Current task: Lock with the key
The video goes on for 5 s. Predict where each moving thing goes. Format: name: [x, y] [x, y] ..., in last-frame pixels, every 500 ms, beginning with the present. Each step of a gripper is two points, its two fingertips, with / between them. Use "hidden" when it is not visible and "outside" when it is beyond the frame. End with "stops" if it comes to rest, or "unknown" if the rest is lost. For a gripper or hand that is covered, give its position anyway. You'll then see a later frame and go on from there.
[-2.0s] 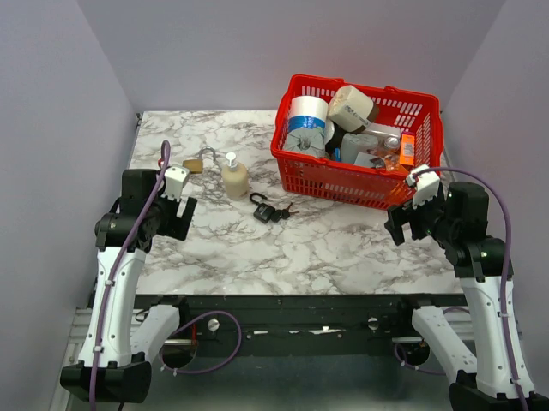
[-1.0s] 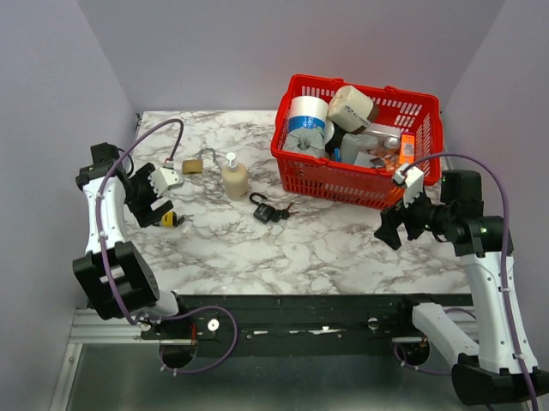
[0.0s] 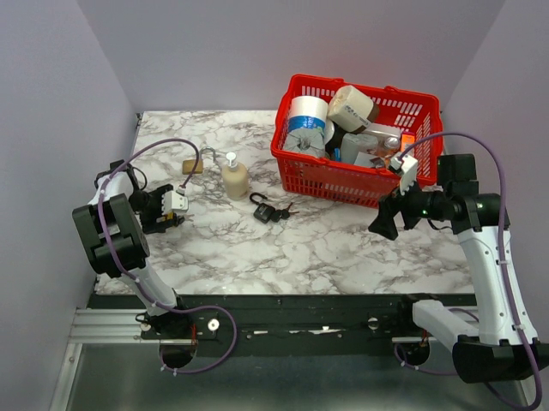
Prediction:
yellow padlock: [167, 220] [167, 220] [168, 221] hidden [261, 200] hidden hidden hidden [280, 197] [315, 208] [318, 219]
robot's left gripper: [165, 208]/[165, 231] [166, 211]/[166, 231] [168, 214]/[167, 227] [194, 199]/[193, 215] [263, 193]/[260, 211] [277, 185]/[274, 203] [280, 183]/[277, 201] [280, 184]/[277, 202] [253, 158]/[260, 195] [260, 191]/[264, 222] [291, 213]/[291, 231]
robot's right gripper: [370, 227]/[389, 208] [369, 224]/[388, 206] [368, 220]/[387, 202] [361, 216]/[377, 200] [327, 202]/[336, 189] [292, 201]/[300, 189] [282, 200]/[287, 192] [281, 197]/[284, 194] [284, 197]/[286, 194] [323, 218]/[320, 204] [326, 230]/[323, 216]

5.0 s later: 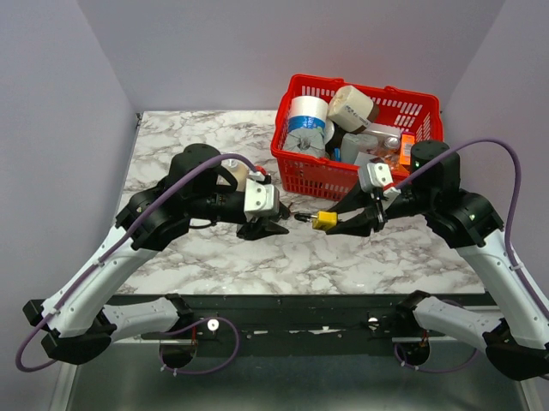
yellow padlock: [318, 220] [318, 225] [318, 226] [319, 228] [317, 235] [316, 230] [314, 211] [308, 182] [296, 170] [284, 157] [278, 154]
robot's left gripper: [290, 213]/[289, 231] [298, 216]/[297, 232] [302, 227]/[302, 227] [308, 230]/[308, 230] [309, 239]/[309, 239] [306, 235]/[306, 235] [276, 190]/[281, 212] [260, 168]/[277, 190] [277, 163]/[287, 167] [273, 162]/[283, 162] [271, 156]/[279, 152]
robot's right gripper: [326, 230]/[323, 215] [325, 234]/[322, 220] [324, 236]/[322, 221] [324, 237]/[321, 223] [319, 244]/[317, 231] [318, 242]/[316, 229] [311, 219]/[312, 205] [309, 192]/[312, 178] [288, 169]/[294, 155] [278, 166]/[285, 153] [274, 164]/[281, 153]

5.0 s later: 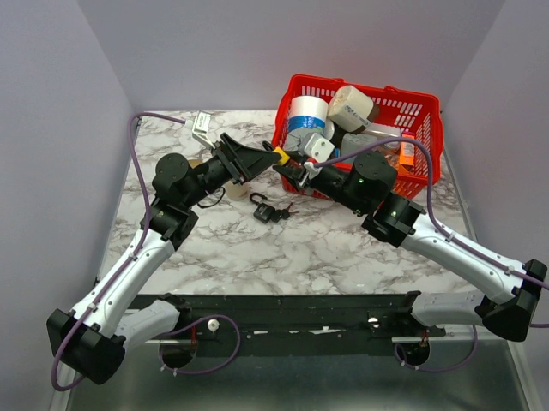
yellow padlock: [278, 154] [274, 156] [271, 158] [266, 158] [257, 161] [259, 162] [261, 164] [258, 159] [263, 159] [262, 154] [262, 153]
robot's left gripper: [271, 156]/[279, 152] [270, 152]/[275, 149] [269, 158]/[276, 153] [269, 160]/[273, 156] [257, 160]/[262, 156] [259, 161]/[264, 158] [257, 155]/[265, 161] [256, 150]/[265, 161] [263, 156]/[270, 159] [261, 153]/[267, 153] [260, 153]/[267, 152]
robot's right gripper: [273, 165]/[281, 153] [269, 166]/[276, 154] [267, 167]/[274, 155] [264, 173]/[274, 157] [284, 176]/[289, 166] [265, 187]/[275, 165] [280, 198]/[283, 189] [280, 191]/[285, 177] [272, 175]/[276, 167] [270, 170]/[273, 164] [270, 165]/[270, 165]

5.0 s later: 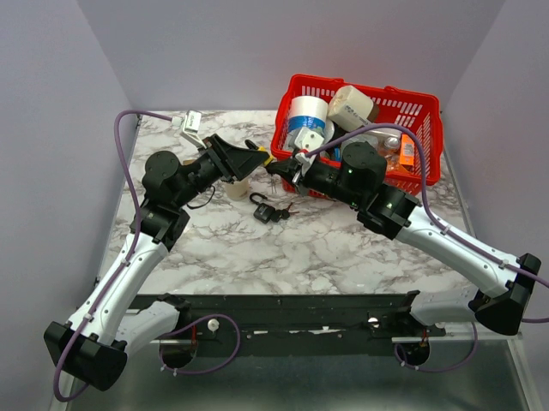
yellow padlock: [262, 153] [254, 152] [244, 142] [250, 146] [252, 148] [253, 148] [253, 148] [252, 146] [242, 141] [238, 149] [238, 151]
small silver keys: [274, 179] [267, 171] [257, 159] [263, 164] [265, 168] [267, 172] [272, 174] [273, 177] [287, 200] [331, 231] [351, 245]
robot's left gripper: [260, 153]/[267, 152] [264, 160]/[270, 157] [242, 140]/[248, 136] [248, 144]/[253, 141] [252, 147]/[257, 144] [253, 147]/[258, 144] [252, 147]/[257, 143] [254, 148]/[258, 142] [241, 135]/[245, 130] [235, 146]/[241, 143] [234, 148]/[241, 144]
robot's right gripper: [270, 166]/[270, 166] [282, 176]/[282, 176] [304, 199]/[307, 195] [270, 166]/[280, 152] [261, 165]/[269, 154] [261, 160]/[263, 157] [261, 158]/[261, 158] [264, 161]/[264, 161] [269, 181]/[269, 181] [331, 224]/[331, 224] [353, 234]/[353, 234]

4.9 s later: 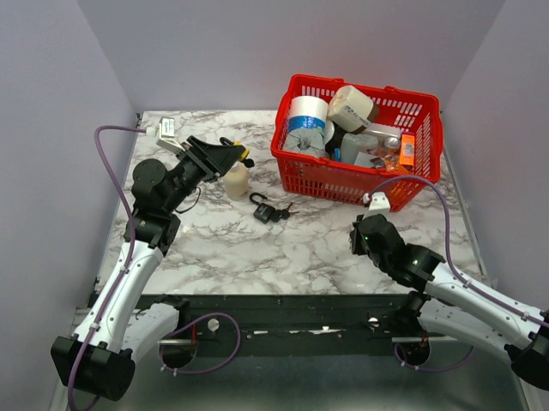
yellow padlock: [238, 151] [238, 154] [238, 161] [242, 171] [254, 176] [271, 201] [275, 205] [278, 210] [280, 212] stops
small silver keys: [351, 243] [352, 256] [349, 259] stops
robot's left gripper: [234, 148]/[241, 144] [233, 151]/[240, 147] [235, 159]/[241, 154] [239, 169]/[245, 164] [254, 174]/[257, 172] [274, 199]/[274, 200] [280, 204]/[279, 205] [283, 208]/[281, 209] stops
robot's right gripper: [353, 232]/[353, 232] [355, 252]/[355, 252] [353, 256]/[355, 256] [327, 240]/[347, 238] [298, 217]/[314, 189] [290, 228]/[294, 188] [282, 233]/[283, 192] [280, 234]/[280, 194] [280, 229]/[280, 200] [280, 226]/[281, 200] [282, 226]/[283, 203]

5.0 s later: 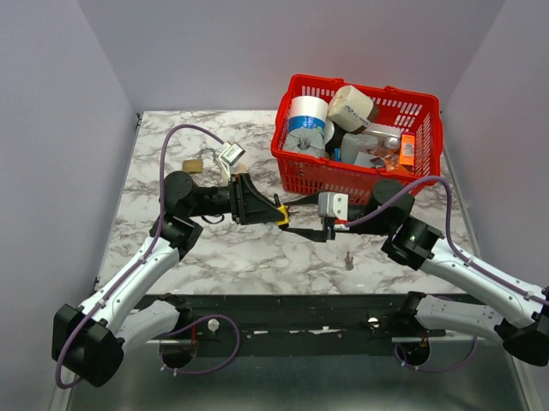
yellow padlock: [281, 213] [280, 212] [281, 206] [285, 212] [293, 230] [314, 251] [324, 258] [329, 260] stops
robot's left gripper: [285, 210]/[284, 213] [284, 211]/[285, 214] [285, 203]/[286, 204] [287, 209]/[289, 211] [293, 228]/[300, 230] [308, 247]/[321, 247] [318, 264]/[331, 263] [325, 263]/[338, 261] [321, 261]/[345, 257] [302, 242]/[328, 242] [233, 196]/[261, 202]
robot's right gripper: [282, 226]/[284, 203] [283, 225]/[284, 207] [281, 216]/[285, 200] [287, 225]/[294, 192] [319, 218]/[339, 185] [345, 184]/[375, 164] [356, 185]/[387, 165] [356, 190]/[386, 170] [355, 191]/[384, 171] [349, 193]/[378, 173] [345, 194]/[372, 172]

